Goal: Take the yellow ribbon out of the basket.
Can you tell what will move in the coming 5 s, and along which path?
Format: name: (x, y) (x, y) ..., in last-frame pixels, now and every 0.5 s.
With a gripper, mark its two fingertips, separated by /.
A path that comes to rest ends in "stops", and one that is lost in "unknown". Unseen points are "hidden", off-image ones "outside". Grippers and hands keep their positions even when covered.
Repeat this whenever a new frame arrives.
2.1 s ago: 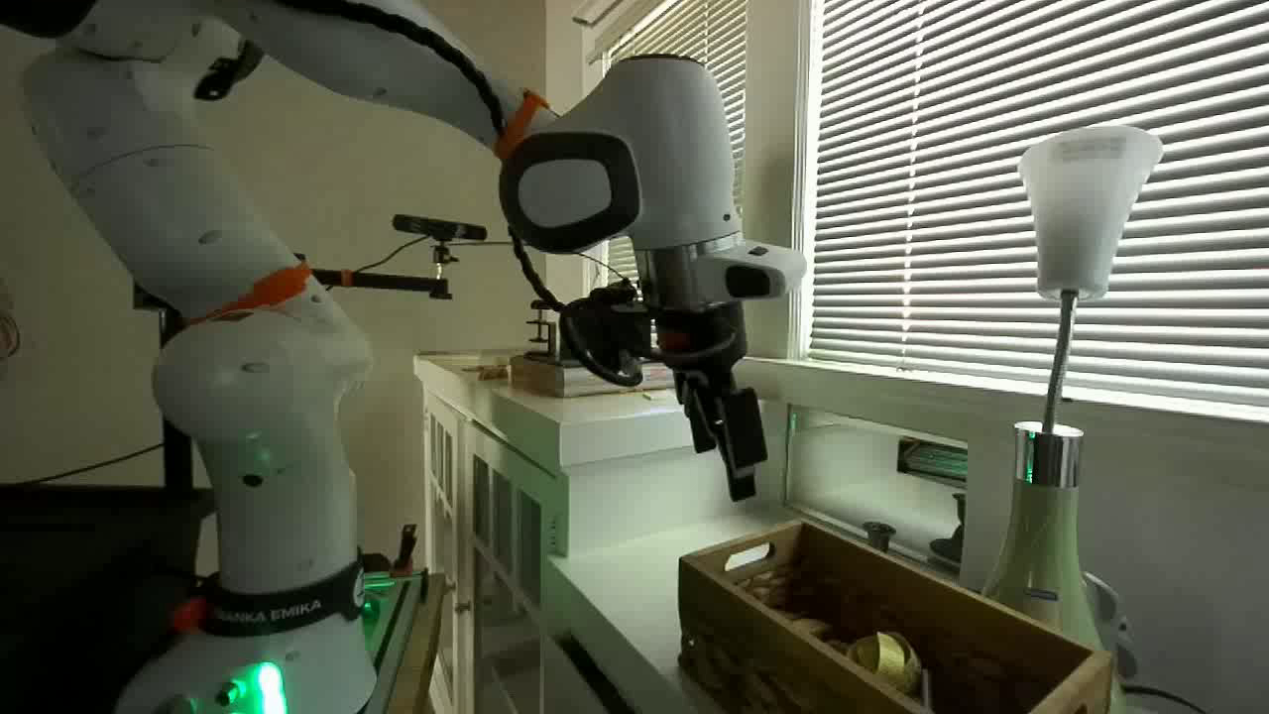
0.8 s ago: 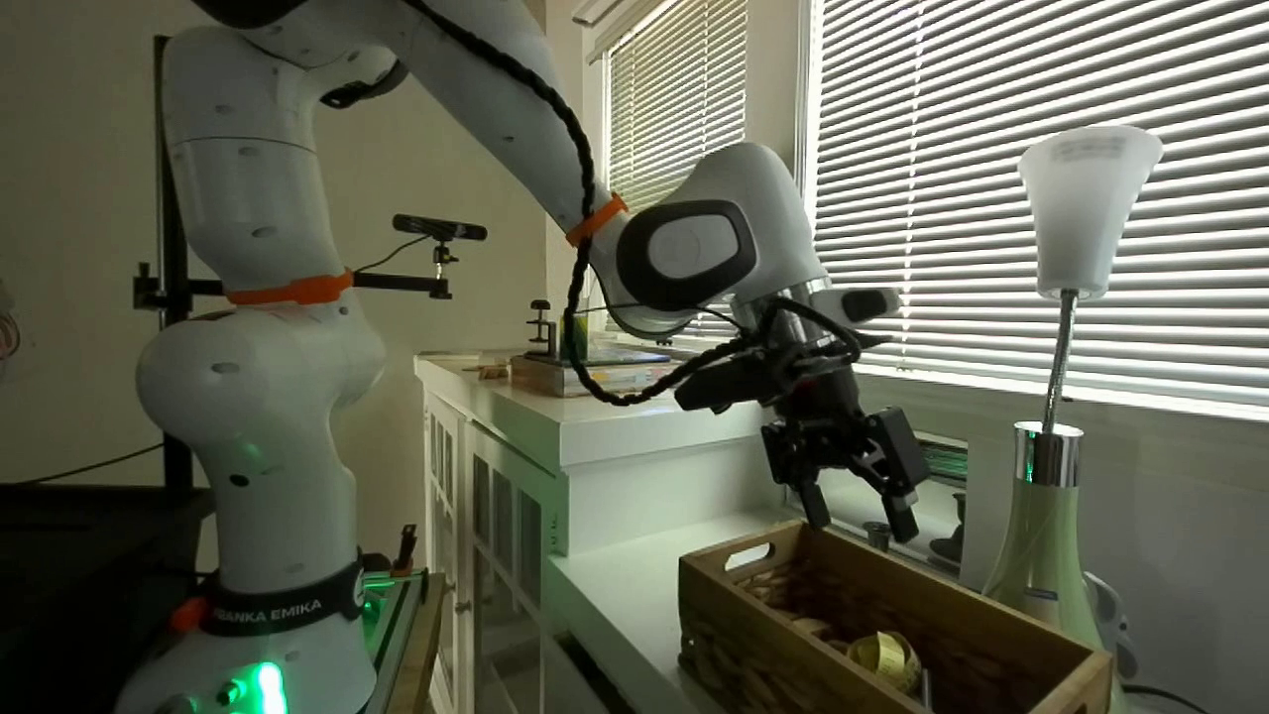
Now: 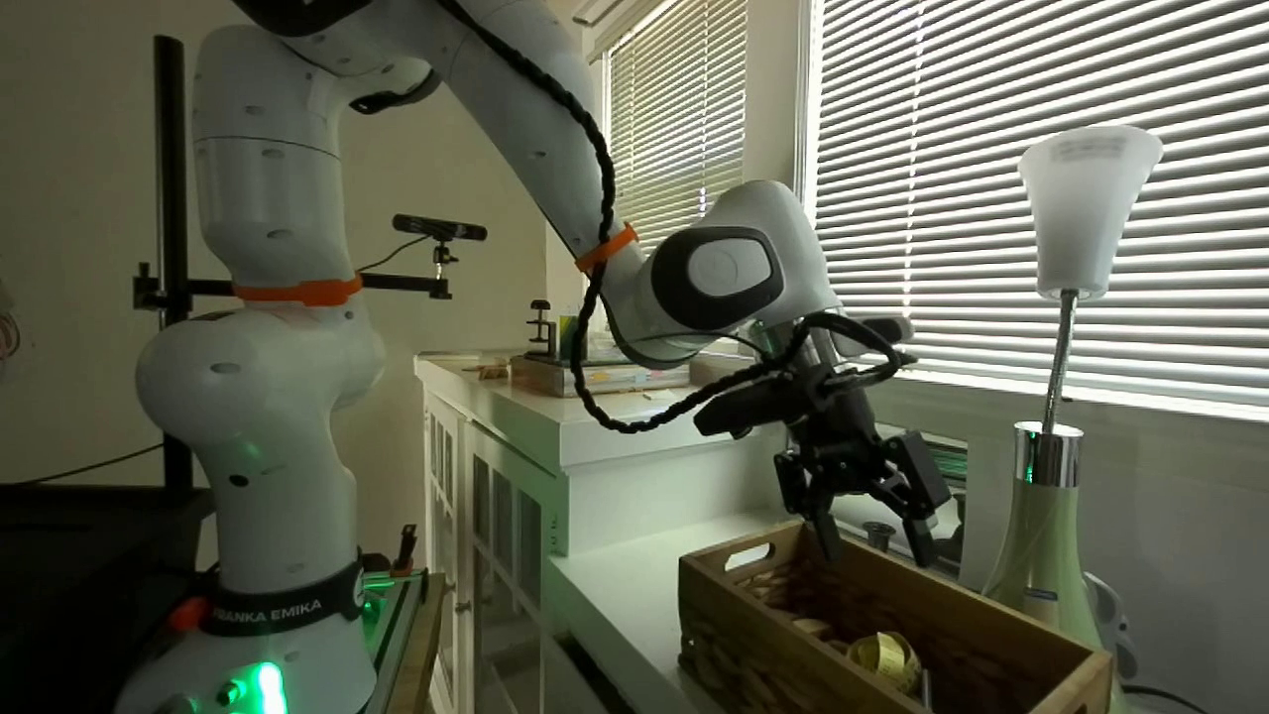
gripper: (925, 562)/(838, 558) (910, 574)/(827, 574) (904, 598)/(820, 603) (921, 614)/(846, 625) (910, 635)/(882, 640) (916, 632)/(883, 639) (899, 634)/(870, 640) (884, 649)/(866, 652) (893, 653)/(864, 657) (883, 656)/(882, 656) (883, 649)/(881, 649)

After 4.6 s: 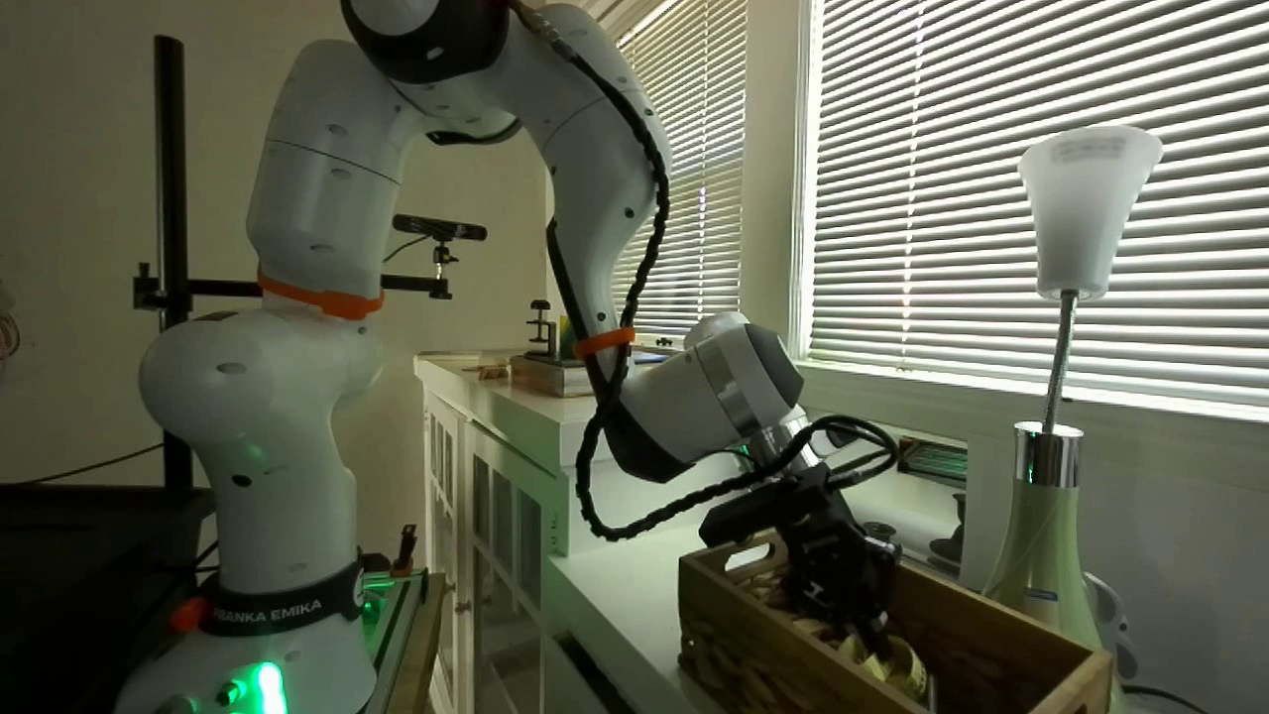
yellow ribbon: (886, 666) (869, 656) (857, 641) (861, 603) (869, 549) (877, 494) (890, 448) (921, 426) (961, 415) (1061, 475) (1161, 535)
gripper: (884, 654)/(883, 654) (875, 647)/(874, 648) (857, 589)/(856, 589) (891, 489)/(890, 490) (914, 366)/(913, 367) (914, 202)/(914, 204) (921, 138)/(920, 140) (924, 149)/(923, 151) outside outside outside

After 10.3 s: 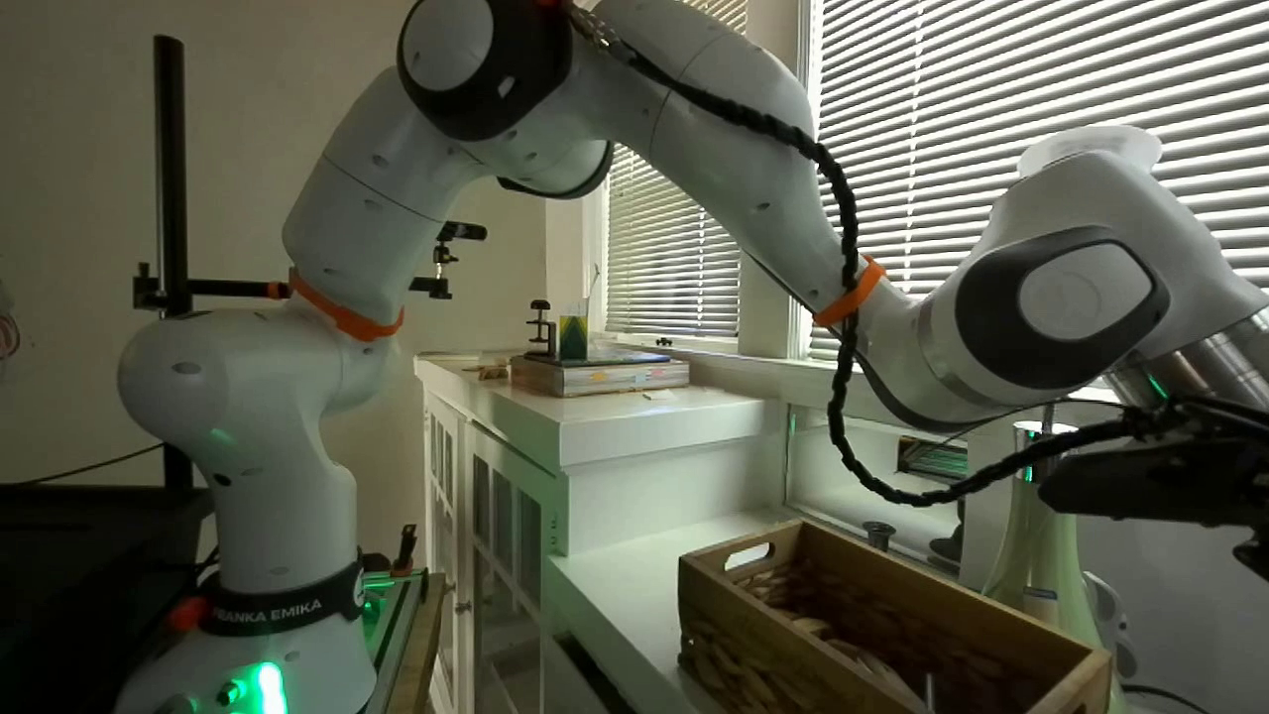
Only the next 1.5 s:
gripper: outside outside outside/(1217, 470) (1142, 430)/(1032, 403)

